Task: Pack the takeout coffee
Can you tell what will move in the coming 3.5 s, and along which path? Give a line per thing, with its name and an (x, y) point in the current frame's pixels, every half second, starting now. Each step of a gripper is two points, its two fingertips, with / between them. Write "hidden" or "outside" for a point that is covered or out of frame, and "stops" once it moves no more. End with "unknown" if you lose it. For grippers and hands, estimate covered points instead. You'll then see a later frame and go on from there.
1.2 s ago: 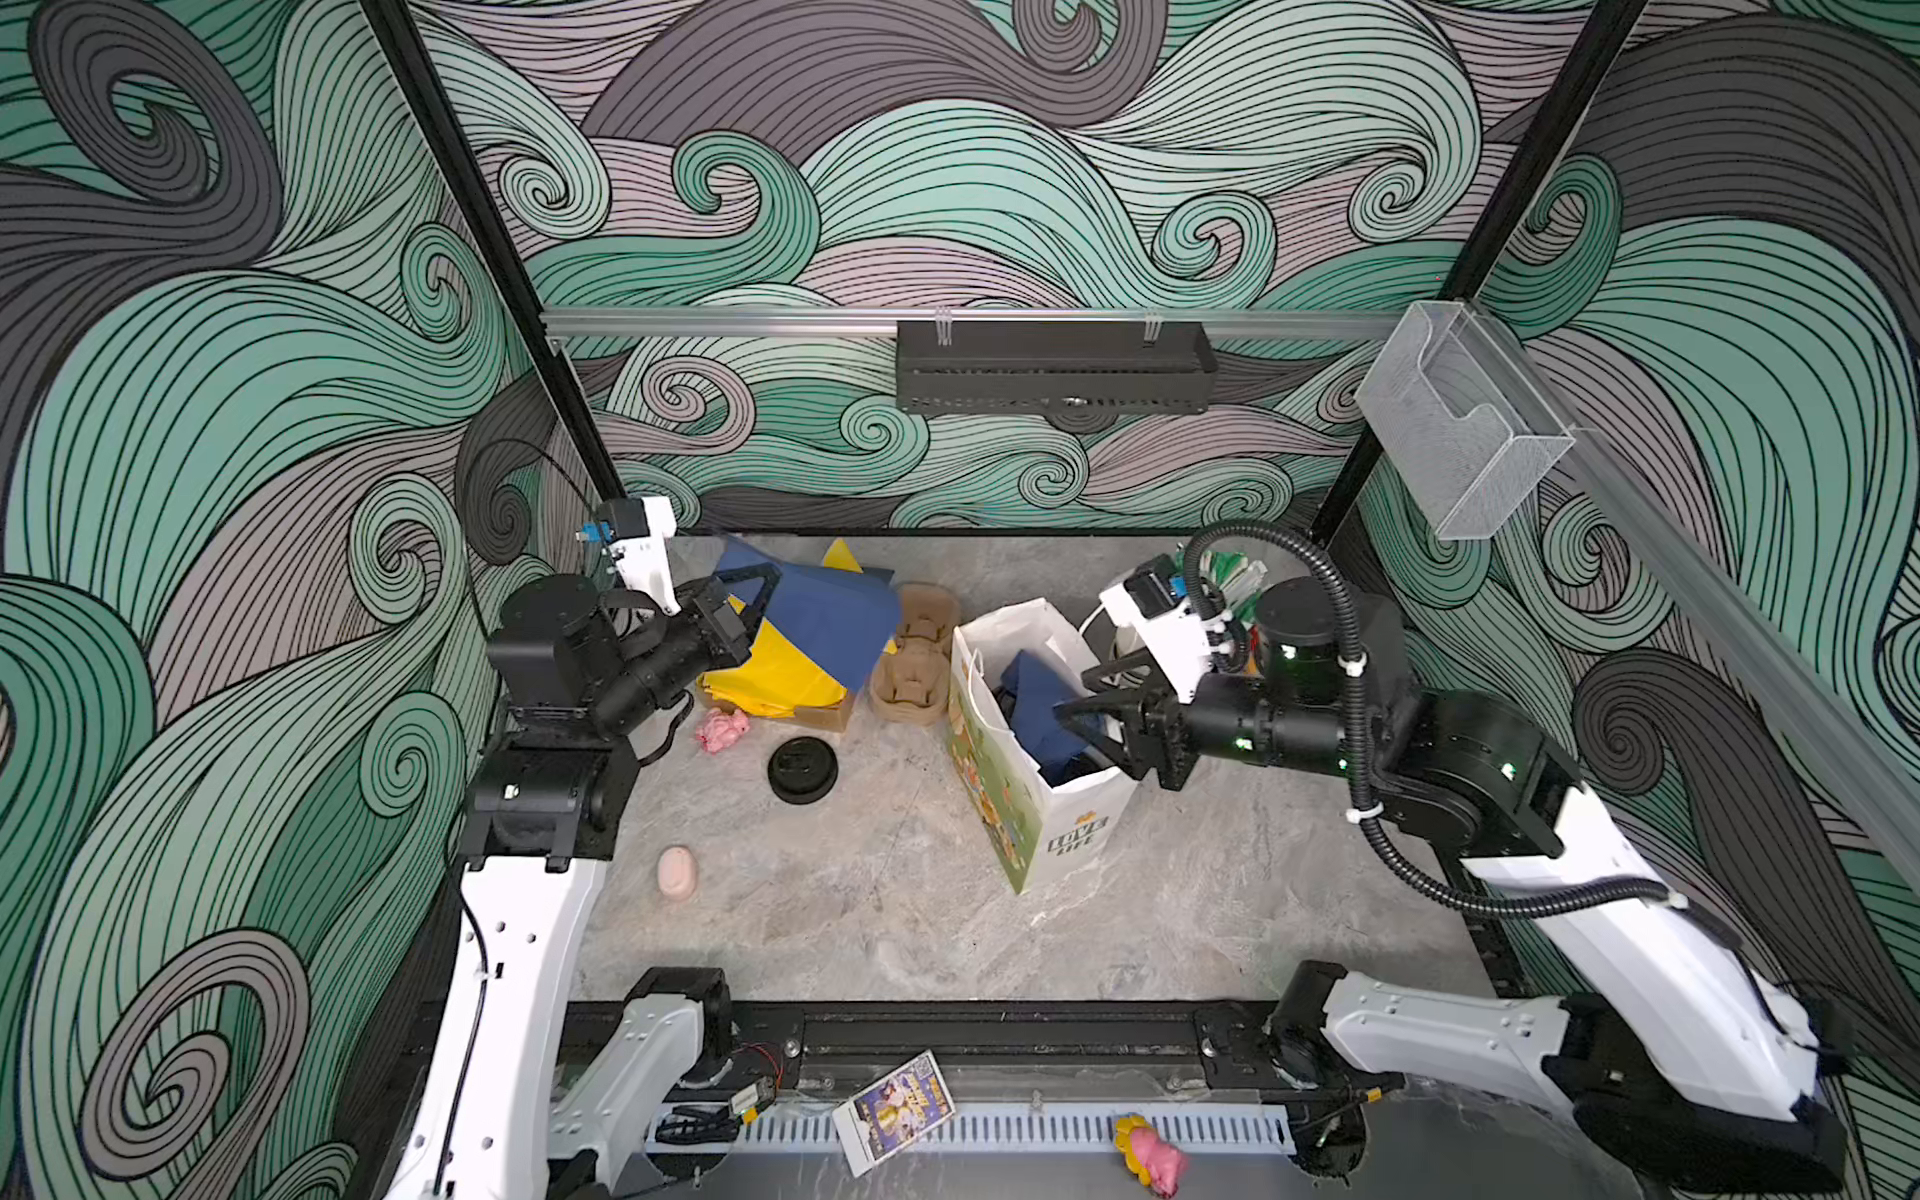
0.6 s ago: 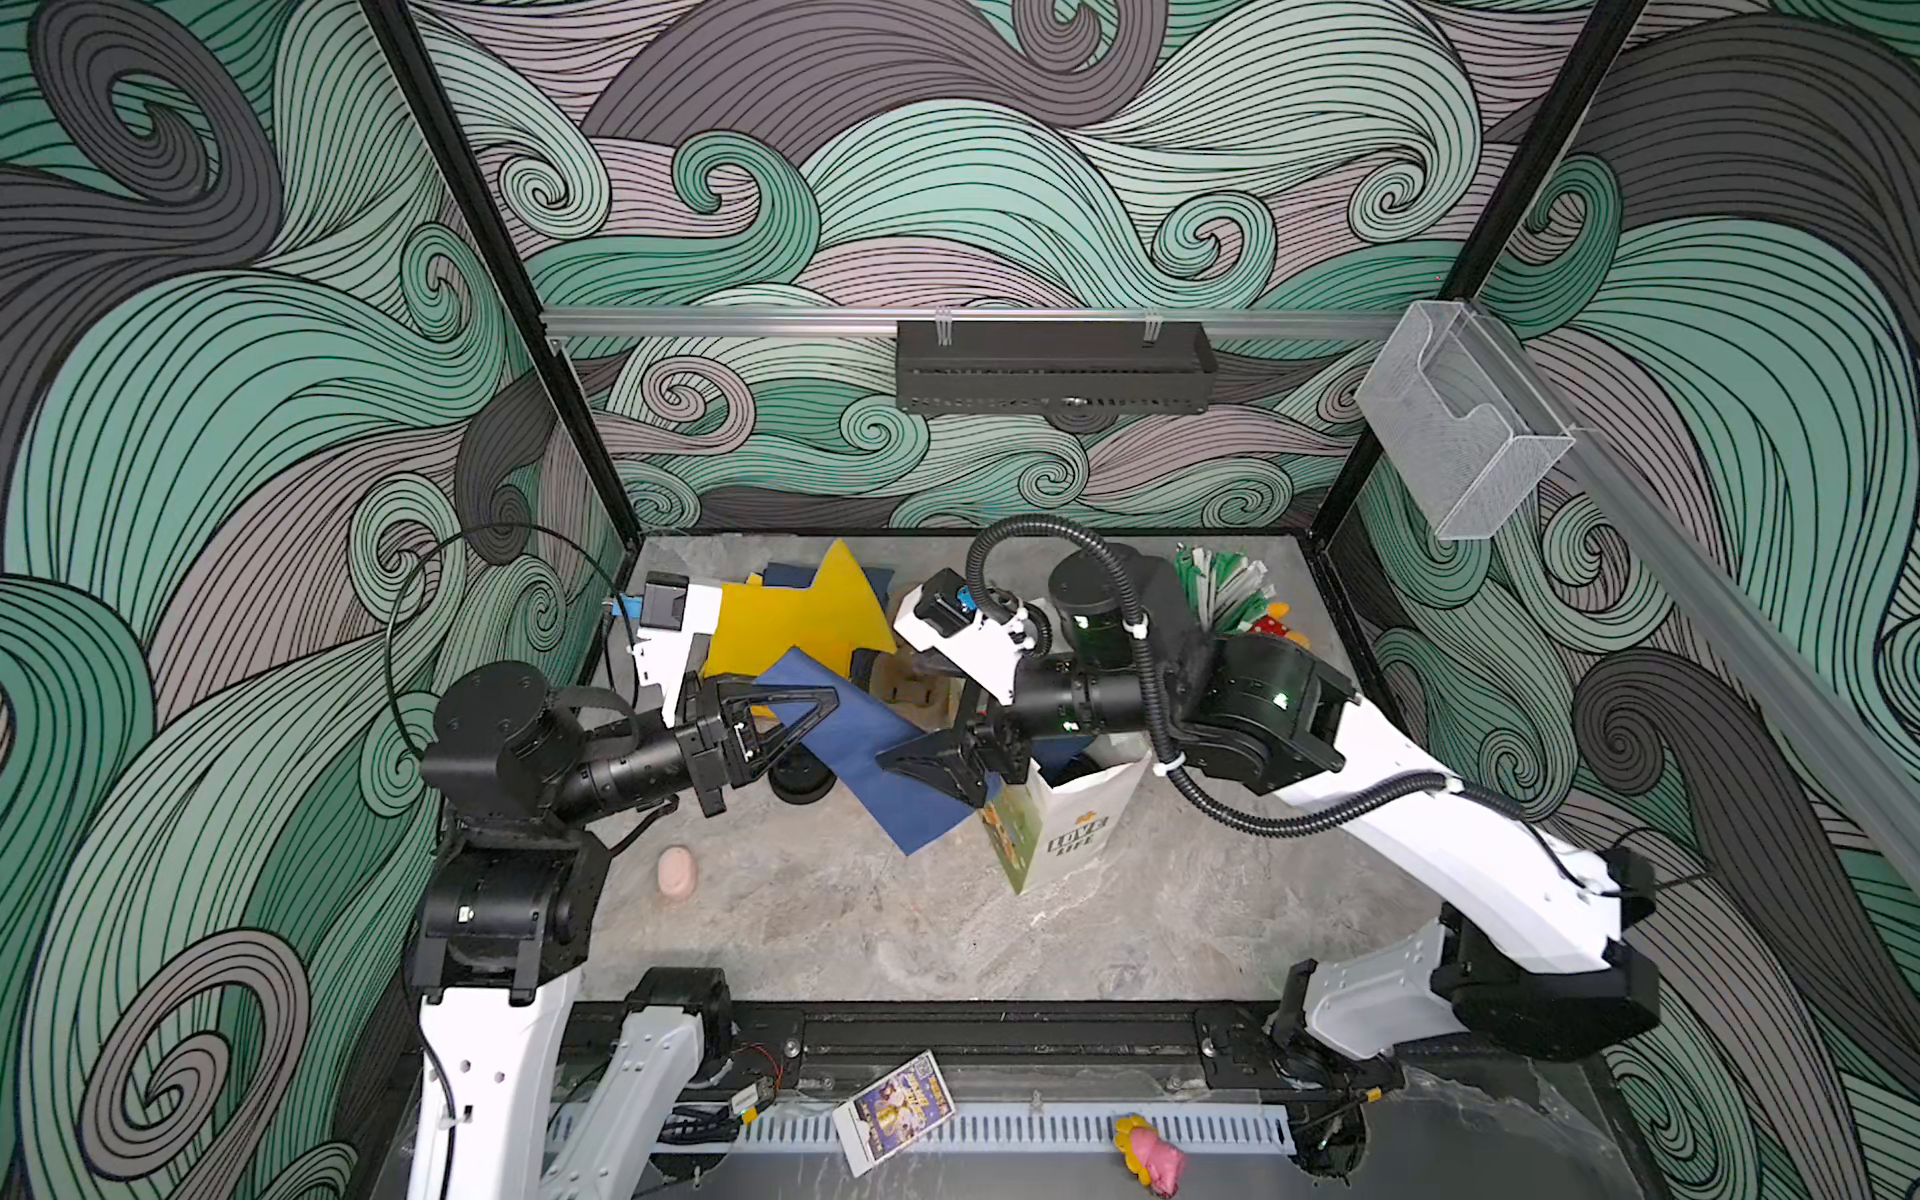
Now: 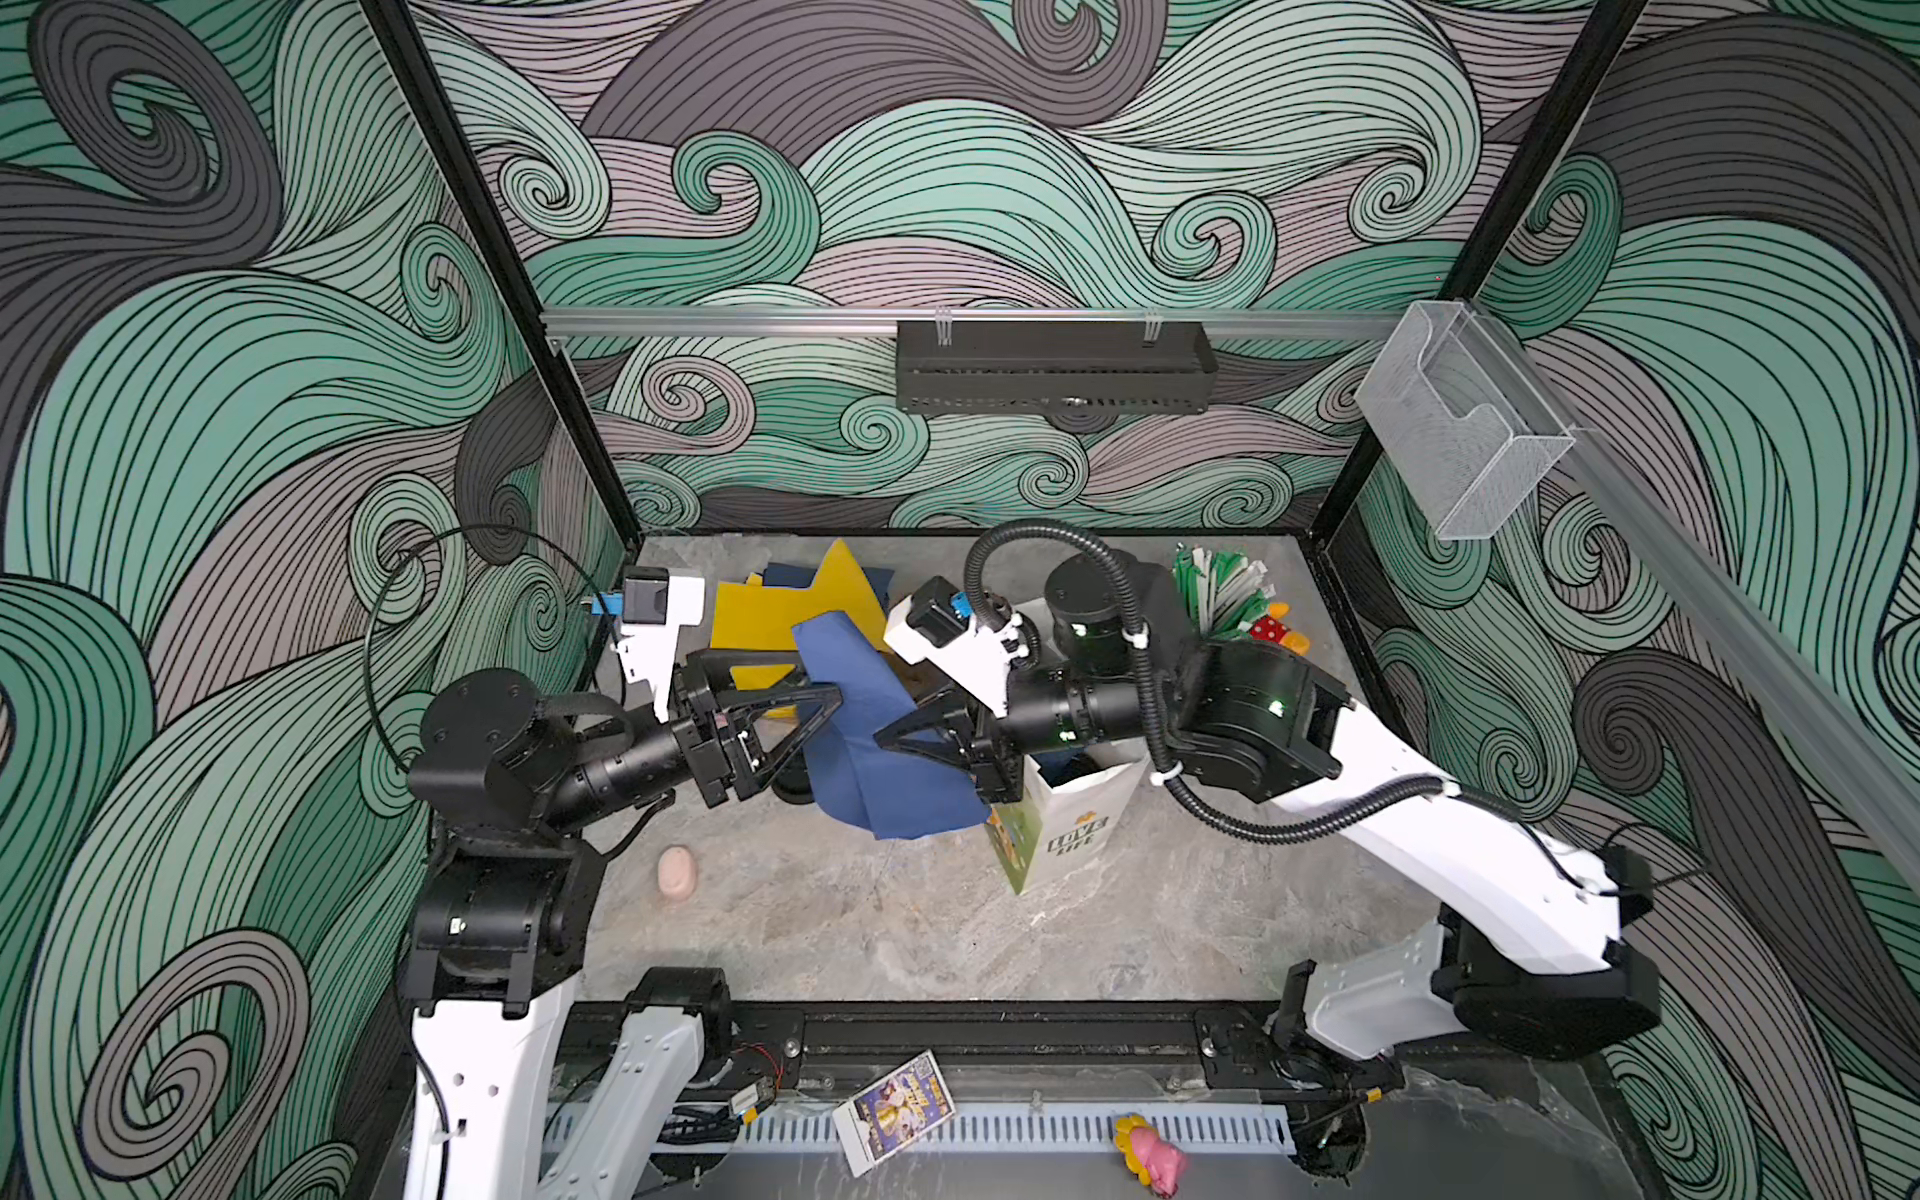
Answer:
blue napkin: (879, 738) (1062, 640) (1049, 653) (1030, 693) stops
robot's left gripper: (812, 655)/(835, 686) (804, 627)/(841, 631) (856, 667)/(898, 664) (827, 673)/(875, 666) (817, 672)/(866, 662) (802, 672)/(854, 658) (711, 677)/(775, 646) (624, 763)/(696, 723)
robot's right gripper: (880, 737)/(880, 735) (1076, 633)/(1077, 633) (1046, 629)/(1047, 629) (1020, 701)/(1021, 701) (1021, 724)/(1028, 722) (1025, 695)/(1070, 685) (1200, 646)/(1268, 641) (1261, 744)/(1337, 768)

